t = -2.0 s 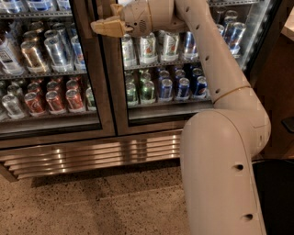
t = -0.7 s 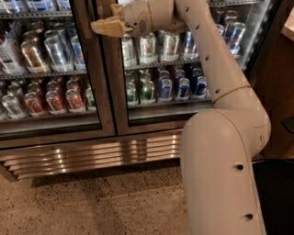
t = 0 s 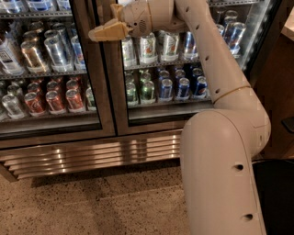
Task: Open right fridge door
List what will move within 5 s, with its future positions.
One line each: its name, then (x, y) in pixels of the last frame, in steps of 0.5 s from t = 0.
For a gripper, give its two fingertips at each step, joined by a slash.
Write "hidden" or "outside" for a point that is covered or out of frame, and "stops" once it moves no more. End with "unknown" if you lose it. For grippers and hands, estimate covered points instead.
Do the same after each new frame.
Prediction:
robot gripper: (90, 35)/(98, 11) (97, 46)/(99, 10) (95, 43)/(99, 11) (90, 34)/(98, 12) (91, 28)/(98, 12) (92, 26)/(98, 13) (92, 26)/(98, 13) (91, 29)/(98, 12) (90, 32)/(98, 12) stops

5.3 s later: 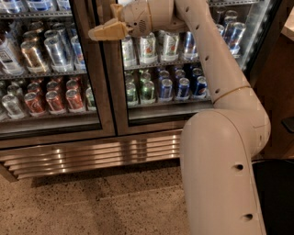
robot gripper: (90, 34)/(98, 11) (92, 29)/(98, 12) (94, 24)/(98, 12) (95, 22)/(97, 12) (96, 22)/(97, 12) (96, 22)/(97, 12) (96, 22)/(97, 12) (96, 22)/(97, 12) (96, 22)/(97, 12) (95, 26)/(97, 12) (96, 34)/(98, 11)

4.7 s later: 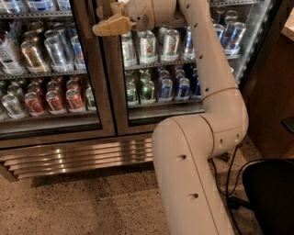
steel-framed glass fridge door: (179, 60) (179, 60) (179, 60) (179, 60) (177, 60) (155, 61) (135, 61) stops
robot gripper: (94, 30)/(97, 11) (98, 37)/(98, 10) (98, 33)/(98, 11) (96, 24)/(97, 12) (95, 21)/(97, 13) (94, 22)/(96, 17) (93, 23)/(94, 19) (96, 19)/(97, 15) (102, 11)/(103, 6) (107, 20)/(106, 3) (107, 16)/(107, 1)

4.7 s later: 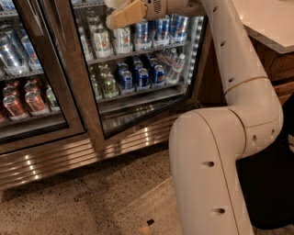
robot gripper: (108, 23)/(107, 2) (107, 12)/(107, 1) (106, 1)/(107, 0) outside outside outside outside outside outside (0, 69)/(0, 57) (0, 73)/(0, 61)

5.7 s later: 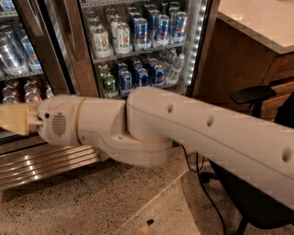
robot gripper: (0, 117)/(0, 109) (15, 141)/(21, 135) (20, 150)/(28, 143) (30, 141)/(36, 136) (46, 127)/(51, 122) (54, 116)/(58, 112) (54, 115)/(58, 112) (47, 111)/(52, 108) (34, 102)/(39, 100) (24, 103)/(29, 100) (14, 104)/(19, 101)

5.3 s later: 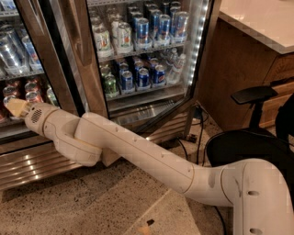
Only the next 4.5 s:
robot gripper: (7, 104)/(13, 101) (6, 108)/(12, 104) (4, 111)/(11, 106) (5, 113)/(12, 107) (8, 109)/(17, 104) (12, 106)/(21, 101) (18, 105)/(25, 101) (26, 106)/(30, 103) (29, 107)/(33, 104) (25, 113)/(24, 106)

